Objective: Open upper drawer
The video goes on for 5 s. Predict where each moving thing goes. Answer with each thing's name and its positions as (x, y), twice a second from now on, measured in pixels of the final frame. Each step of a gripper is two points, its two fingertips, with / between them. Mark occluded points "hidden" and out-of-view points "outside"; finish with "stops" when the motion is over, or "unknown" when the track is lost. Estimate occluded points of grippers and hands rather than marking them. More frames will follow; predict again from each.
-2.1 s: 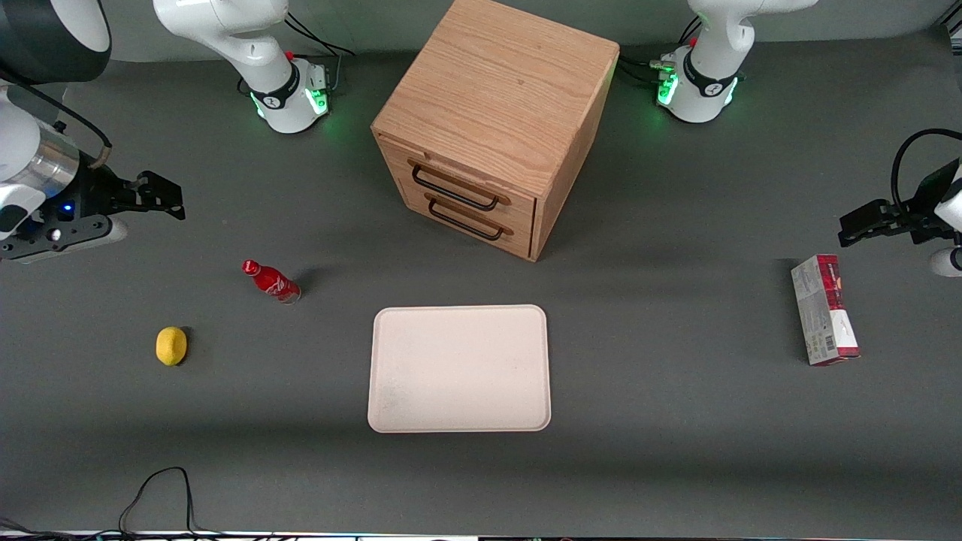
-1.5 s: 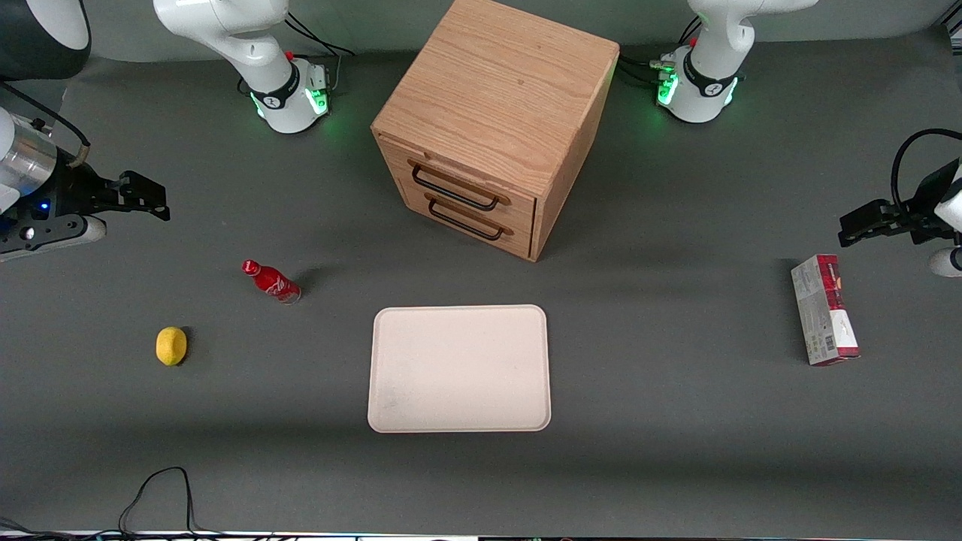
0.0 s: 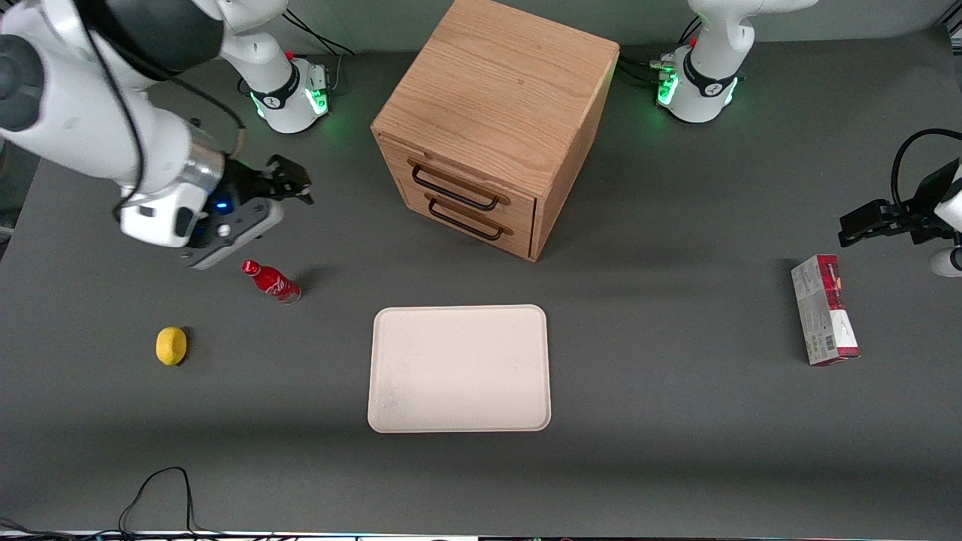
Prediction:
wooden upper drawer with black handle: (491, 125) (491, 125) (491, 125) (491, 125) (491, 125) (491, 125) (491, 125) (490, 128) (485, 137) (479, 147) (472, 159)
gripper: (247, 233)/(295, 203) (362, 217)/(398, 177) (400, 224)/(429, 183) (408, 223)/(436, 183) (419, 225)/(446, 185) (424, 227)/(450, 188) (429, 230)/(455, 192) (430, 238)/(455, 199) (424, 246)/(449, 208) (418, 254)/(443, 214) (410, 268)/(436, 229)

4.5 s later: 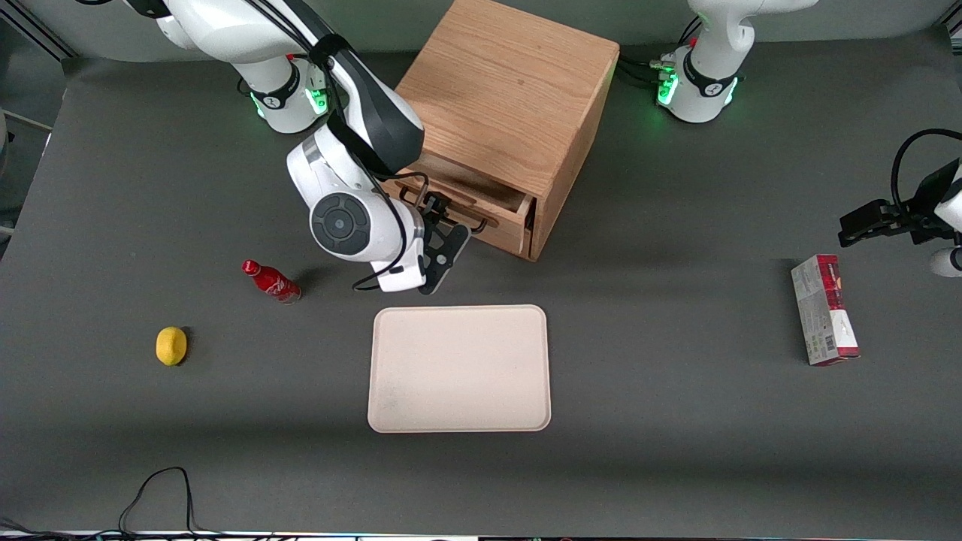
wooden upper drawer with black handle: (479, 147) (473, 159) (466, 171) (461, 180) (454, 191) (445, 206) (441, 214) (437, 222) (436, 225) (432, 232) (428, 239)
gripper: (419, 254)/(443, 214) (410, 268)/(436, 229) (401, 283)/(428, 245) (398, 295)/(425, 257) (389, 309)/(418, 271) (381, 321)/(410, 284) (374, 329)/(404, 293) (364, 337)/(395, 301) (361, 341)/(393, 305) (356, 347)/(388, 312) (348, 353)/(380, 318)

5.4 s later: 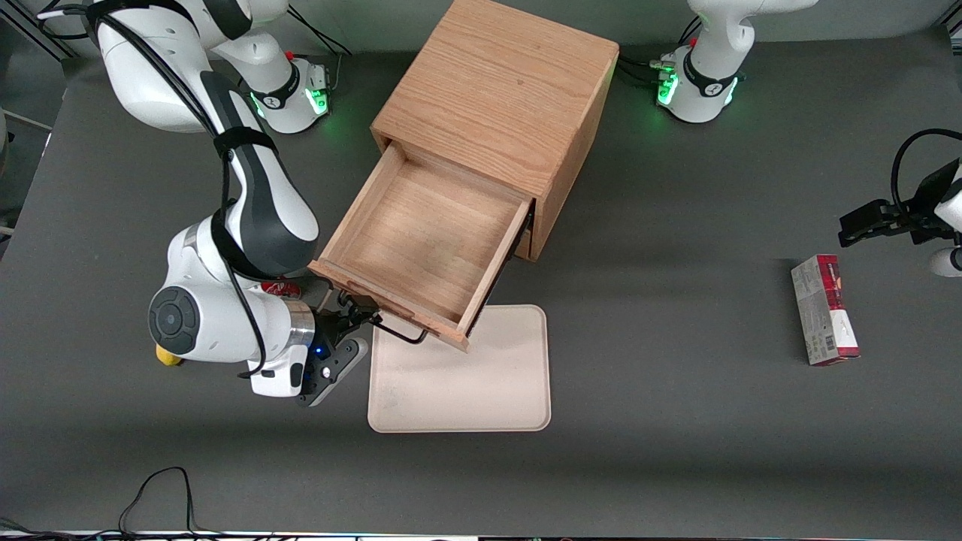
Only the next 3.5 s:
gripper: (345, 355)/(378, 320) (327, 345)/(361, 306) (258, 317)/(297, 279) (172, 265)/(218, 235) (132, 241)/(185, 221) (126, 243)/(180, 226) (126, 238)/(180, 220) (115, 239)/(170, 222)

